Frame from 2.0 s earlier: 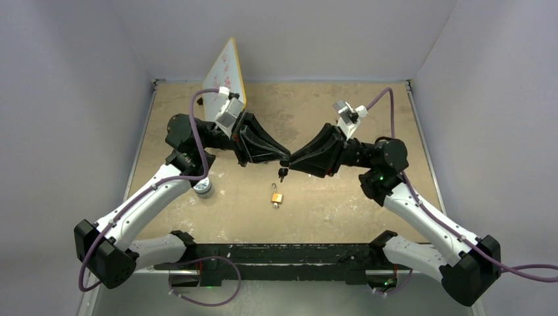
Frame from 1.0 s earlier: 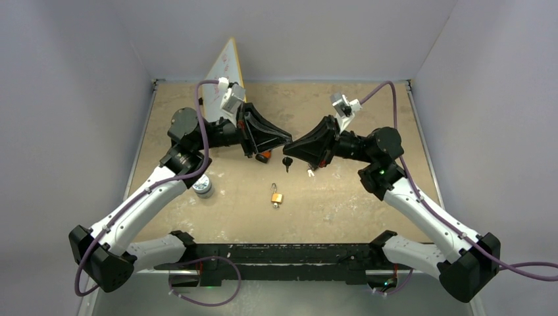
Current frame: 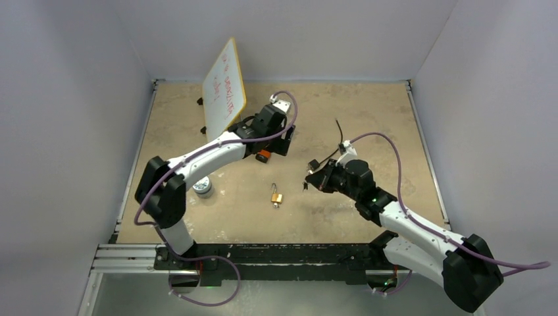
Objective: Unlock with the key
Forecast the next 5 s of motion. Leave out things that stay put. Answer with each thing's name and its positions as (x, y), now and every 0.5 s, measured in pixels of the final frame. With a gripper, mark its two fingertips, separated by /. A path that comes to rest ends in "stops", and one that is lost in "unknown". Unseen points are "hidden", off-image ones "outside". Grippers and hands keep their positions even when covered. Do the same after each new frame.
black-headed keys on a ring: (306, 182) (309, 182) (308, 181) (296, 177) (280, 175) (268, 176) (265, 179) (264, 177) (263, 176) (262, 174) (261, 172)
robot's left gripper: (263, 140)/(284, 147) (256, 152)/(276, 159) (259, 156)/(268, 158) (255, 141)/(267, 145) (248, 142)/(260, 145) (257, 149)/(270, 150) (259, 158)/(271, 158) stops
robot's right gripper: (307, 177)/(307, 177) (310, 179)/(310, 179) (309, 178)/(309, 178) (295, 174)/(295, 174) (280, 172)/(280, 172) (267, 172)/(267, 172) (264, 177)/(264, 177) (264, 175)/(264, 175) (262, 173)/(262, 173) (263, 170)/(263, 170) (261, 166)/(261, 166)

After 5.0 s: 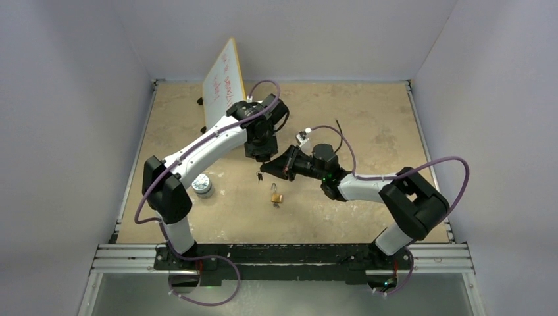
black-headed keys on a ring: (261, 172) (262, 167) (264, 163) (267, 158) (273, 153) (274, 150) (279, 157) (277, 159) (271, 166) (266, 173) (266, 173)
orange padlock with black shackle: hidden hidden hidden hidden (276, 124) (279, 128) (288, 138) (286, 139) hidden hidden (278, 161)
robot's left gripper: (258, 157)/(270, 155) (257, 157)/(270, 154) (259, 152)/(271, 148) (262, 149)/(274, 144) (274, 134)/(284, 130) (272, 137)/(282, 138) (285, 142)/(291, 150) (283, 144)/(290, 151) (264, 153)/(275, 155) (272, 161)/(282, 162) (270, 156)/(290, 159)
robot's right gripper: (262, 167)/(262, 167) (259, 162)/(259, 162) (263, 154)/(263, 154) (265, 152)/(265, 152) (274, 140)/(274, 140) (287, 149)/(292, 149) (297, 132)/(298, 132) (293, 129)/(295, 129) (305, 160)/(312, 161) (308, 162)/(315, 164) (319, 162)/(333, 166)

